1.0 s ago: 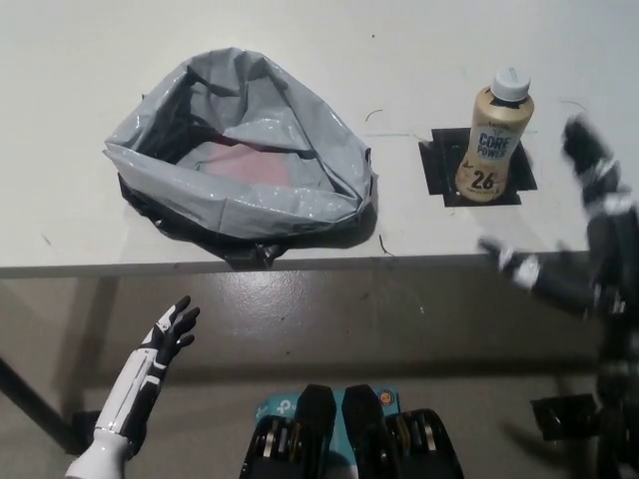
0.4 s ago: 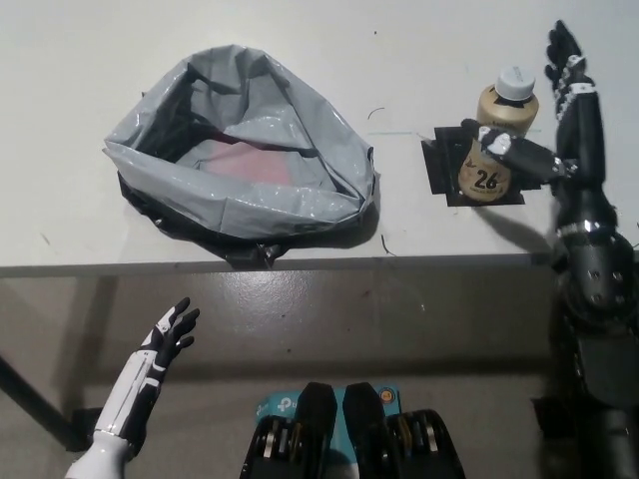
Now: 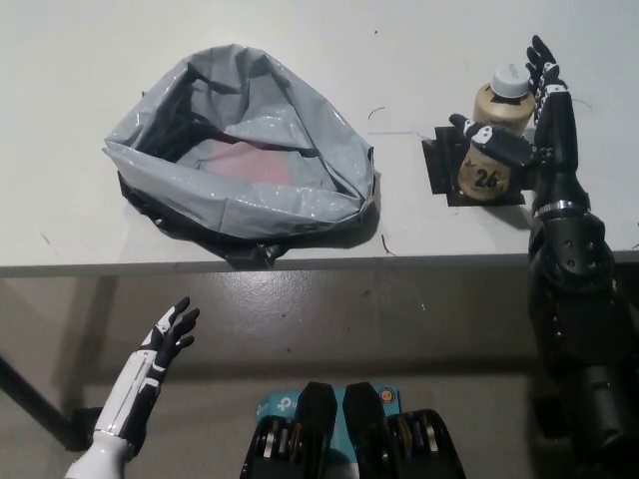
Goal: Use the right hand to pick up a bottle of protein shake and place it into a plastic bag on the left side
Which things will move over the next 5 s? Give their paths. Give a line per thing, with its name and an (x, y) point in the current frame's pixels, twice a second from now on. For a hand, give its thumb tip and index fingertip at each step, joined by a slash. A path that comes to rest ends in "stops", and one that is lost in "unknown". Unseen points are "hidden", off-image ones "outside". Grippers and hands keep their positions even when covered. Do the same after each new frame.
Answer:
protein shake bottle: (496, 139) (496, 139) (495, 136) (480, 142) (461, 129) (392, 87) (322, 73) (288, 114) (280, 158) stops
left robot hand: (193, 322)/(188, 298) (192, 321)/(187, 297) (192, 321)/(187, 297) (191, 315)/(186, 292) (191, 314)/(186, 290) (189, 324)/(184, 300) (190, 327)/(185, 303) (198, 319)/(193, 295) (207, 309)/(202, 286) (209, 311)/(205, 288) (209, 318)/(205, 294)
right robot hand: (452, 119)/(536, 38) (456, 124)/(538, 53) (467, 93)/(538, 39) (496, 60)/(502, 41) (496, 36)/(490, 20) (426, 11)/(425, 4) (330, 0)/(326, 0) (257, 25)/(251, 3) (204, 131)/(200, 25) (221, 133)/(201, 30) (271, 113)/(280, 0)

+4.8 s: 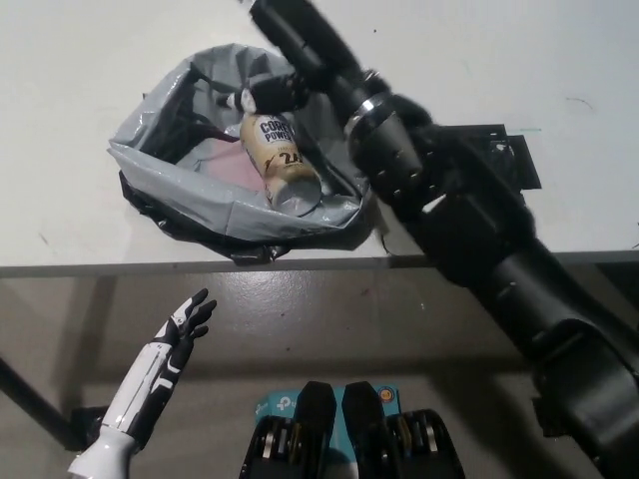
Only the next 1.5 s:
left robot hand: (209, 314)/(206, 290) (209, 324)/(205, 300) (201, 310)/(198, 286) (197, 314)/(193, 290)
right robot hand: (218, 100)/(212, 0) (351, 132)/(383, 0) (462, 268)/(531, 117) (490, 359)/(539, 253)

